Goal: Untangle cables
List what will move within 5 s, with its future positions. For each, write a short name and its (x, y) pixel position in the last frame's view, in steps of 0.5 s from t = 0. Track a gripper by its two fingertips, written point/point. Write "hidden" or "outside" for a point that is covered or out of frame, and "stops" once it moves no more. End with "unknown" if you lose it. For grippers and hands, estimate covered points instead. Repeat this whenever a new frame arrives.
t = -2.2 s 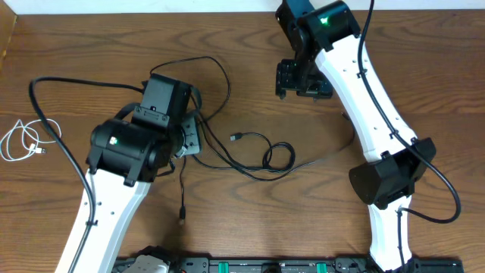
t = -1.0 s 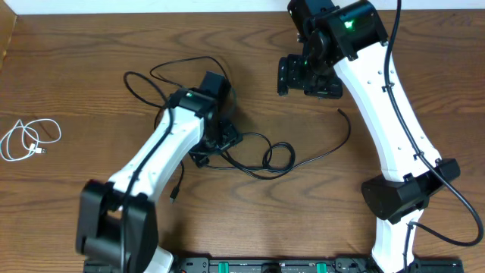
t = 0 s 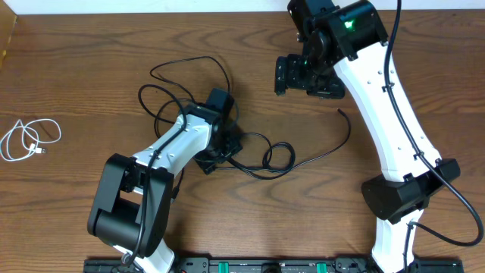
shorter black cable: (238, 152) (238, 151) (238, 151) (238, 150) (235, 143) (191, 114) (206, 146) stops
robot's left gripper: (213, 166)/(232, 153) (224, 167)/(238, 159) (228, 163)/(232, 161) (230, 151)/(231, 151) (223, 126)/(224, 125) (170, 57)/(171, 56) (107, 4)/(109, 3) (144, 82)/(159, 77) (179, 98)/(216, 100) (178, 128)/(213, 130) (184, 128)/(215, 134)
robot's right gripper: (279, 90)/(318, 94) (279, 89)/(318, 94) (279, 90)/(318, 95) (278, 90)/(319, 94) (278, 90)/(319, 94) (278, 90)/(319, 95) (279, 90)/(320, 94) (279, 87)/(321, 91) (313, 73)/(356, 82) stops

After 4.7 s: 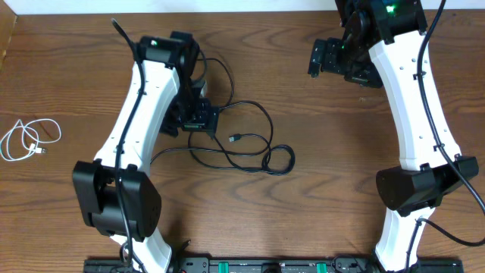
shorter black cable: (208, 149) (208, 149) (208, 149) (208, 149) (208, 149) (208, 149) (205, 143) (202, 138) stops
robot's left gripper: (177, 134)/(210, 138) (188, 129)/(214, 136) (190, 141)/(212, 153) (197, 137)/(213, 148) (200, 141)/(215, 152) (198, 145)/(212, 157) (200, 146)/(210, 155) (204, 150)/(205, 151) (199, 97)/(200, 97) (190, 95)/(209, 98) (212, 94)/(235, 100)

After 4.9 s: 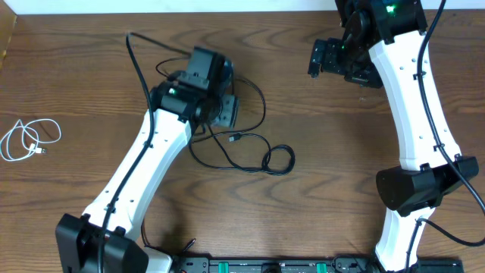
shorter black cable: (199, 138) (199, 138) (199, 138) (199, 138) (199, 138) (197, 137) (196, 135) (191, 138) (197, 147) (220, 141) (220, 141)
robot's left gripper: (208, 103)/(232, 108) (221, 108)/(244, 118) (233, 112)/(253, 126) (235, 112)/(254, 126) (234, 117)/(253, 130) (233, 117)/(249, 129) (228, 120)/(238, 126) (233, 121)/(234, 121) (228, 67)/(229, 67) (205, 59)/(217, 61) (239, 101)/(266, 111)

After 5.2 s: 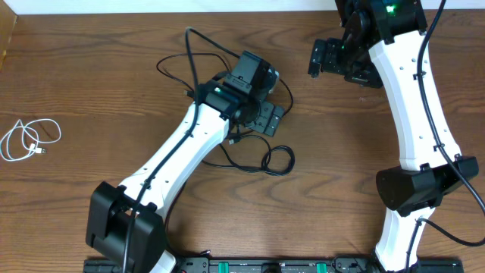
shorter black cable: (220, 141) (220, 141) (220, 141) (220, 141) (220, 141) (220, 141) (220, 141) (222, 138) (202, 131) (155, 143) (107, 155)
robot's left gripper: (244, 105)/(275, 120) (252, 92)/(284, 109) (251, 86)/(282, 100) (259, 108)/(285, 123) (253, 113)/(275, 128) (261, 116)/(267, 121) (265, 117)/(266, 118) (264, 66)/(265, 67) (185, 34)/(187, 35) (71, 31)/(73, 30) outside
robot's right gripper: (316, 73)/(358, 82) (323, 69)/(364, 82) (385, 60)/(423, 83) (375, 73)/(414, 93) stops

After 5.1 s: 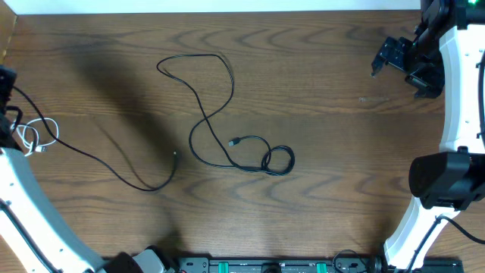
shorter black cable: (95, 158) (95, 139) (96, 131) (97, 132) (96, 139) (94, 158) (95, 160) (81, 106) (85, 93) (81, 86) (77, 81)
robot's left gripper: outside outside outside (8, 34)/(9, 32) outside outside outside outside (30, 45)/(58, 24) (13, 15)/outside (48, 80)/(79, 51)

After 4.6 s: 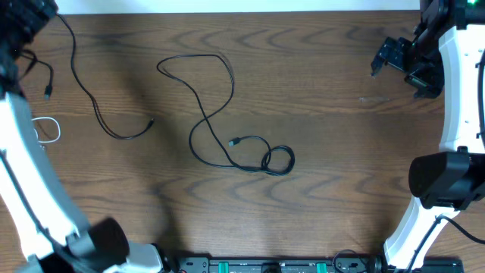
shorter black cable: (80, 85) (77, 80) (72, 75) (70, 73) (72, 73) (76, 72) (80, 72) (79, 71) (75, 68) (67, 60) (54, 44)
robot's left gripper: (14, 18)/outside (57, 95)/(86, 68) (82, 123)/(109, 103) (89, 134)/(108, 118) (101, 122)/(104, 120) (46, 39)/(48, 38) (62, 76)/(91, 58) (77, 77)/(105, 56) (107, 122)/(132, 99) (117, 121)/(128, 109) (96, 65)/(97, 64)

